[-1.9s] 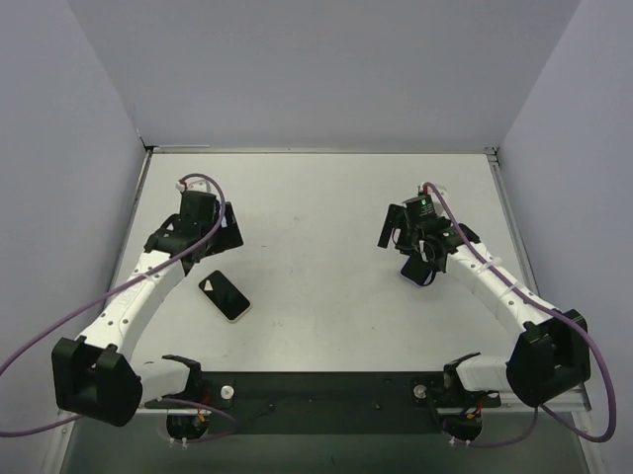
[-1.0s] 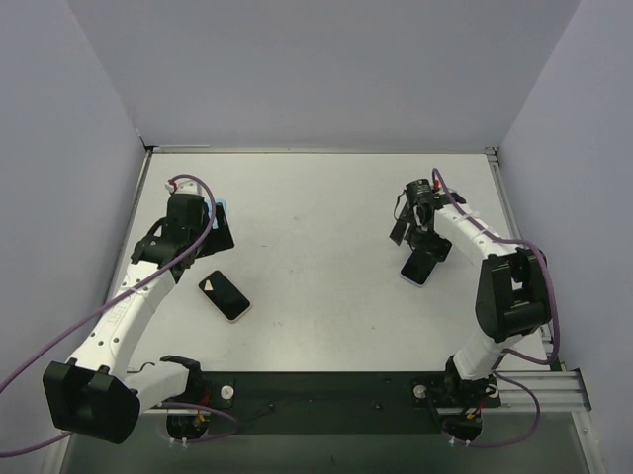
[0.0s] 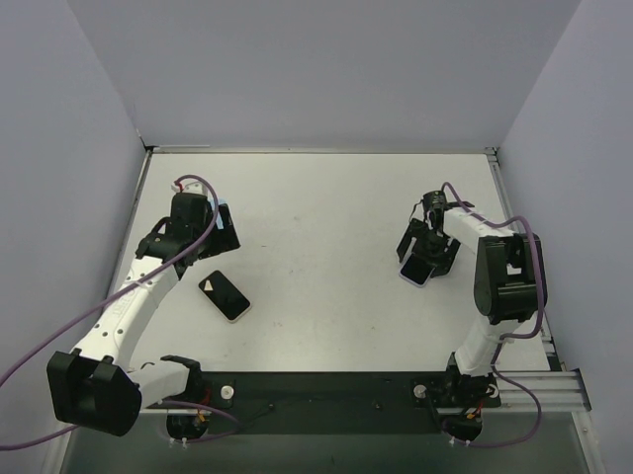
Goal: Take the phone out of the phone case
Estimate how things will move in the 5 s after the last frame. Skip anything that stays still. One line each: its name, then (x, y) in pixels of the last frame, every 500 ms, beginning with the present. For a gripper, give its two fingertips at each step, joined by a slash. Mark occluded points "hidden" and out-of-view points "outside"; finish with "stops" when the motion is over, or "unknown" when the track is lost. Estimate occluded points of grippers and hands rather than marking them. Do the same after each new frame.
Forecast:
purple phone: (419, 266) (381, 267) (340, 276) (319, 281) (317, 281) (316, 266) (313, 247) (307, 232) stops
lavender phone case: (419, 266) (381, 267) (340, 276) (319, 281) (317, 281) (316, 266) (313, 247) (307, 232) stops
robot's left gripper: (204, 249)/(236, 240) (219, 248)/(249, 236) (260, 270)/(279, 252) (292, 280)/(308, 261) (309, 272)/(315, 265) (310, 267)/(313, 264) (309, 230)/(312, 227) (303, 219)/(304, 216) (301, 216)/(302, 213) stops
robot's right gripper: (403, 262)/(429, 275) (383, 266)/(404, 271) (315, 288)/(334, 286) (309, 288)/(328, 286) (306, 288)/(324, 287) (300, 279)/(326, 282) (336, 244)/(354, 256) (335, 237)/(346, 250) (325, 234)/(331, 245) (319, 239)/(319, 242) (319, 240)/(318, 251)

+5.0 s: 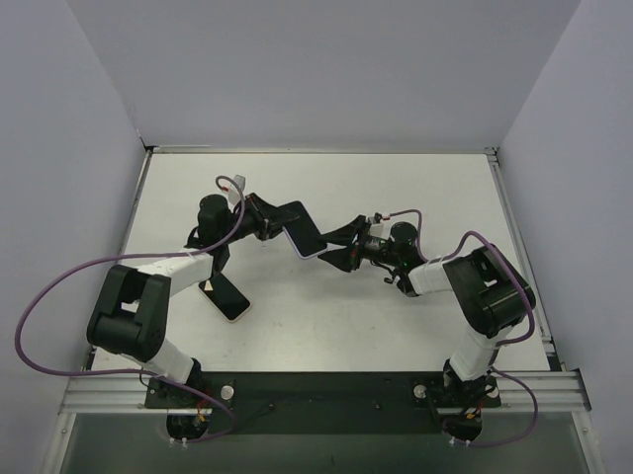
purple phone: (304, 230) (303, 233) (302, 232) (299, 225) (293, 194) (286, 162) (276, 133) (267, 113) (271, 105) (275, 105) (277, 104)
lavender phone case: (304, 230) (303, 233) (302, 232) (299, 225) (293, 194) (286, 162) (276, 133) (267, 113) (271, 105) (275, 105) (277, 104)
robot's left gripper: (298, 218)/(298, 214) (297, 222)/(298, 218) (297, 223)/(297, 219) (295, 214)/(295, 210) (282, 163)/(279, 160) (278, 148)/(275, 145) (267, 127)/(264, 124) (255, 101)/(251, 98) (259, 93)/(256, 90) (263, 91)/(260, 88) (266, 89)/(263, 85)
robot's right gripper: (319, 240)/(318, 252) (318, 243)/(318, 250) (320, 245)/(320, 247) (319, 237)/(319, 238) (314, 174)/(313, 176) (313, 159)/(312, 161) (307, 138)/(306, 140) (300, 110)/(297, 111) (305, 107)/(302, 109) (309, 110)/(306, 111) (312, 111)/(309, 113)

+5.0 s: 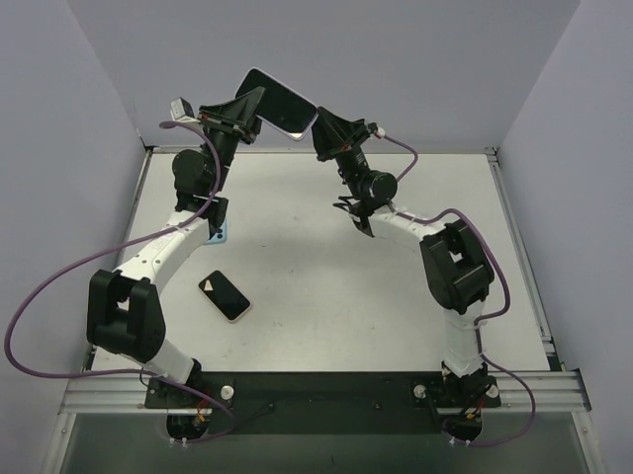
purple phone: (277, 104) (287, 117) (297, 132) (300, 141) (309, 157) (319, 172) (323, 182) (327, 196) (319, 191) (321, 201) (321, 202)
lavender phone case: (277, 104) (287, 117) (297, 132) (300, 141) (309, 157) (319, 172) (323, 182) (327, 196) (319, 191) (321, 201) (321, 202)
robot's left gripper: (266, 89)/(263, 85) (282, 105)/(279, 100) (288, 117)/(286, 112) (292, 127)/(290, 122) (298, 135)/(294, 130) (317, 151)/(313, 146) (326, 163)/(324, 158) (329, 177)/(327, 173) (321, 171)/(319, 168) (326, 183)/(325, 179) (326, 183)/(325, 180)
robot's right gripper: (312, 112)/(309, 113) (327, 131)/(326, 133) (330, 146)/(331, 148) (334, 153)/(336, 165) (332, 168)/(334, 181) (327, 184)/(327, 189) (329, 191)/(331, 196) (340, 195)/(341, 208) (355, 200)/(359, 211) (334, 184)/(339, 190) (327, 196)/(328, 197)

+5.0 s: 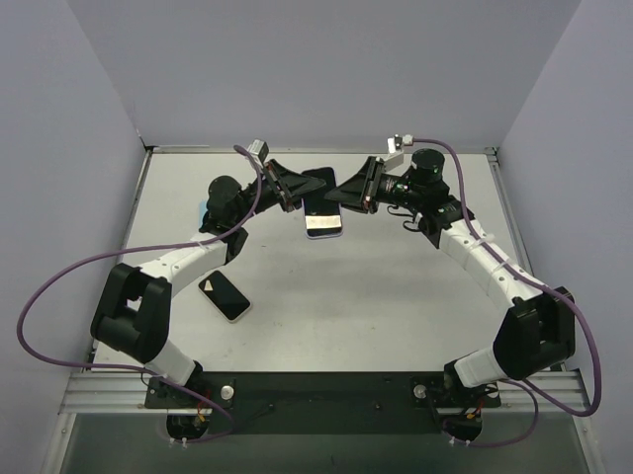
purple phone: (321, 202) (323, 201) (321, 199) (319, 195) (319, 194) (318, 192) (318, 192) (318, 193) (314, 192) (310, 191) (304, 183)
lavender phone case: (321, 202) (323, 201) (321, 199) (319, 195) (319, 194) (318, 192) (318, 192) (318, 193) (314, 192) (310, 191) (304, 183)
robot's left gripper: (326, 183)/(325, 180) (329, 182)/(328, 179) (330, 183)/(329, 180) (322, 175)/(321, 172) (321, 174)/(320, 171) (320, 172)/(319, 169) (320, 173)/(319, 170) (320, 173)/(319, 170) (318, 171)/(317, 168) (313, 172)/(312, 169) (308, 168)/(307, 164)
robot's right gripper: (327, 196)/(328, 197) (329, 194)/(329, 195) (339, 190)/(344, 202) (352, 213)/(360, 222) (345, 218)/(357, 224) (344, 219)/(356, 226) (345, 215)/(357, 221) (341, 218)/(354, 224) (342, 216)/(356, 222) (337, 217)/(351, 223) (330, 213)/(342, 220)

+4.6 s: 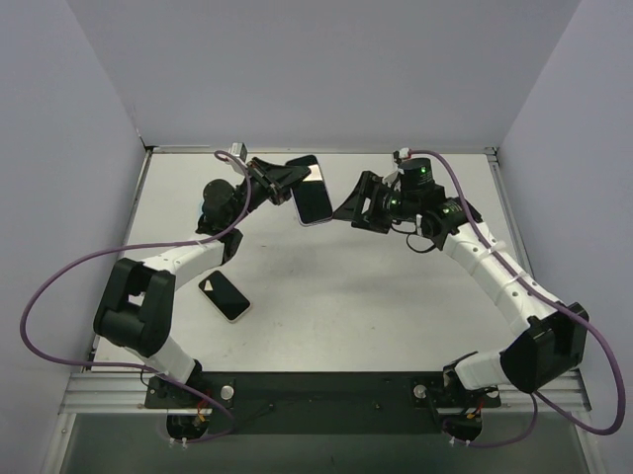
purple phone: (310, 190) (302, 180) (293, 171) (302, 180) (357, 200) (370, 246) (366, 266) (360, 268) (353, 262) (348, 258) (360, 261)
lavender phone case: (310, 190) (302, 181) (293, 172) (302, 181) (358, 202) (372, 246) (369, 267) (364, 269) (359, 264) (360, 263) (410, 242)
robot's left gripper: (311, 171)/(310, 167) (307, 165)/(305, 161) (297, 154)/(295, 150) (304, 163)/(302, 158) (330, 220)/(331, 207) (310, 226)/(318, 216) (303, 234)/(312, 224) (313, 252)/(323, 243) (329, 269)/(342, 265) (334, 273)/(348, 271) (337, 271)/(349, 269)
robot's right gripper: (334, 216)/(349, 222) (323, 209)/(333, 216) (301, 190)/(303, 196) (306, 196)/(306, 197) (363, 212)/(364, 212) (376, 256)/(377, 257) (370, 283)/(375, 283) (366, 276)/(369, 276) (358, 273)/(359, 273) (357, 272)/(358, 272) (406, 261)/(406, 261)

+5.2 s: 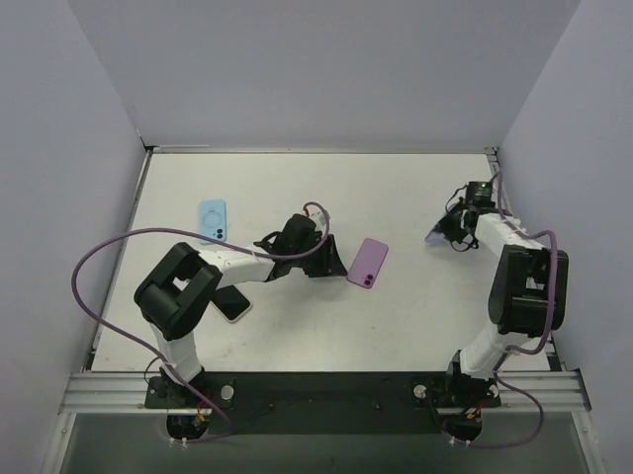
lavender phone case: (443, 225) (465, 227) stops
phone in light blue case: (213, 221) (213, 221) hidden hidden (213, 221) (213, 221) (227, 228) (300, 258) (311, 268) (313, 262) (311, 246)
robot's left gripper: (335, 273)/(347, 272) (292, 240)/(310, 237) (228, 239)/(256, 227) (200, 242)/(231, 233) (199, 238)/(229, 233) (197, 238)/(226, 231) (208, 240)/(234, 234) (290, 277)/(316, 273) (301, 286)/(324, 278) (299, 284)/(322, 274) (281, 248)/(299, 236)
robot's right gripper: (437, 231)/(437, 231) (453, 213)/(467, 238) (423, 228)/(443, 252) (377, 241)/(404, 259) (378, 242)/(404, 259) (377, 245)/(404, 262) (377, 249)/(404, 265) (359, 237)/(386, 252) (326, 251)/(346, 261) (315, 257)/(316, 258) (329, 232)/(330, 233)

